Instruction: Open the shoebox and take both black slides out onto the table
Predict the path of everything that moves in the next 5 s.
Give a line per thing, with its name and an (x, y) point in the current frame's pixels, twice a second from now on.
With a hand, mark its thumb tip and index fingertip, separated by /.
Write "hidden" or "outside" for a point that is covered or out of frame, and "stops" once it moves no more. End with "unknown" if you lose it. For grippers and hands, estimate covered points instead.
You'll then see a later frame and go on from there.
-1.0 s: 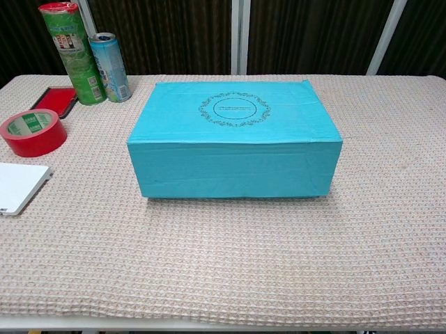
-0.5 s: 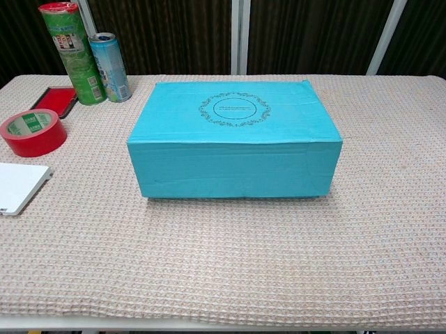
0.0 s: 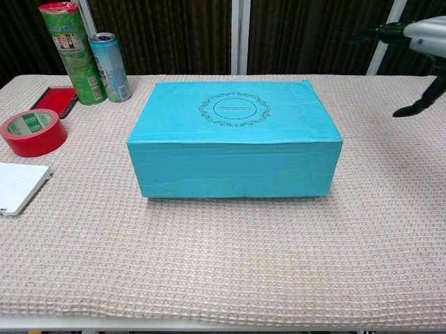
turquoise shoebox: (235, 139) (235, 139) (220, 141) (235, 113) (242, 106) (242, 106) (245, 127) (245, 130) (245, 130) (251, 138) (251, 138)
black slide sandal: hidden hidden hidden (239, 145) (245, 141) (246, 140) (246, 140) (245, 140) (240, 138) (245, 107) (338, 22)
black slide sandal: hidden hidden hidden (220, 132) (224, 131) (225, 130) (225, 130) (225, 130) (225, 130) (232, 139) (232, 139)
right robot hand: (394, 115)/(351, 41) (330, 124)/(282, 63) (315, 119)/(269, 85) (307, 81)/(292, 46) (303, 46)/(307, 27) outside (295, 113)/(263, 31) (284, 138)/(237, 77) (269, 147)/(210, 102) (261, 97)/(222, 85) outside

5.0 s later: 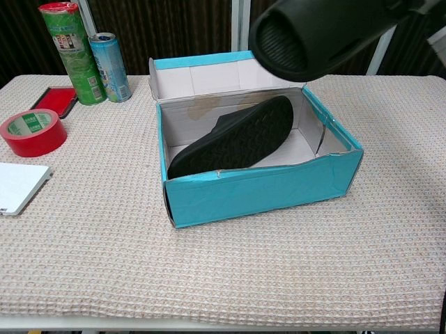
black slide sandal: (338, 22) (377, 111) (361, 110) stops
black slide sandal: (232, 139) (232, 139) (232, 139) (232, 139) (232, 139) (232, 139) (232, 138) (236, 139) (239, 133) (223, 50) (38, 42)
left robot hand: outside outside outside (77, 77)/(111, 21) (210, 129)/(236, 83) (208, 151)/(228, 99) (204, 164)/(224, 109) (199, 175)/(220, 130) (221, 143)/(229, 113) (195, 67)/(199, 25) (6, 54)/(7, 10)
right robot hand: outside (402, 64)/(383, 53) (400, 116)/(379, 55) outside outside outside outside outside outside outside outside

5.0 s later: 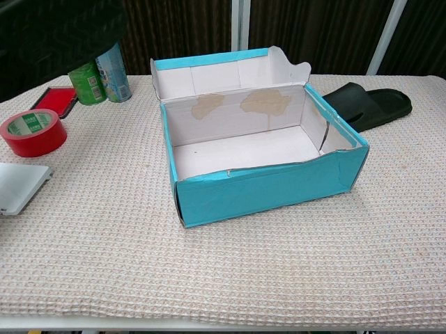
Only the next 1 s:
black slide sandal: (38, 42) (31, 102) (81, 158)
left robot hand: (6, 54)/(7, 10) outside (49, 154)/(56, 83)

